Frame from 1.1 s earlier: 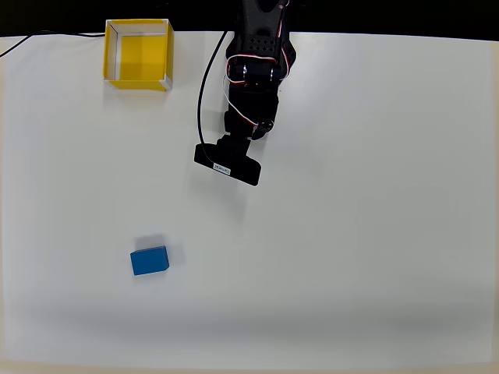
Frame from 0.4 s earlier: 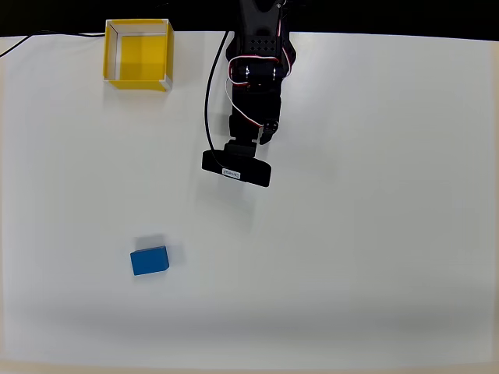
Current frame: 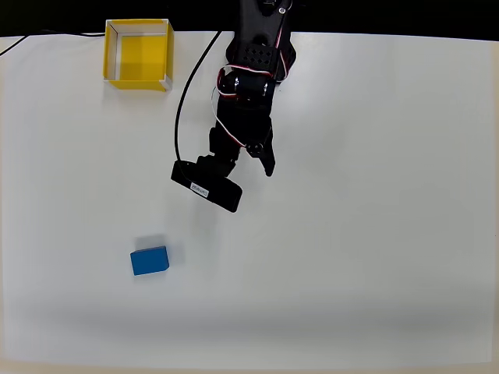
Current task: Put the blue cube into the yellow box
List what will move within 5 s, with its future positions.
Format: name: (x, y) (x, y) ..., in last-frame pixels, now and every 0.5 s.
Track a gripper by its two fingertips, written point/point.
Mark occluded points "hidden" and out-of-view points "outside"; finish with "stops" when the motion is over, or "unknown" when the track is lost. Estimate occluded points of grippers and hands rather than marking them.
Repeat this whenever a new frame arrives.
blue cube: (150, 260) (150, 260) (150, 260) (150, 260) (150, 260) (150, 261) (153, 262) (158, 258) (140, 211) (107, 136) (114, 76)
gripper: (236, 164)/(264, 173) (186, 210)/(216, 242) (151, 231)/(163, 274) (136, 247)/(144, 290) (138, 250)/(145, 291) (138, 253)/(143, 282) (142, 257)/(147, 276) (149, 256)/(155, 275) (129, 236)/(139, 255) (96, 133)/(100, 155) (107, 64)/(104, 85)

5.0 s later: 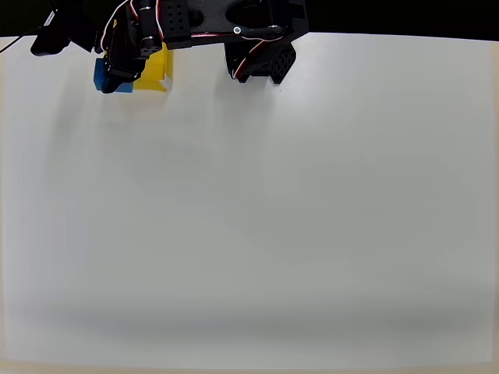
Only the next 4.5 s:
blue cube: (114, 76) (130, 55) (141, 57) (143, 62) stops
gripper: (107, 64)/(104, 85) (125, 46)/(121, 66) (137, 44)/(134, 64) (134, 40)/(128, 71) (147, 44)/(148, 54) (156, 115)/(156, 115) (228, 160)/(228, 160) (244, 154)/(244, 154) (251, 139)/(251, 139) (251, 140)/(251, 140)

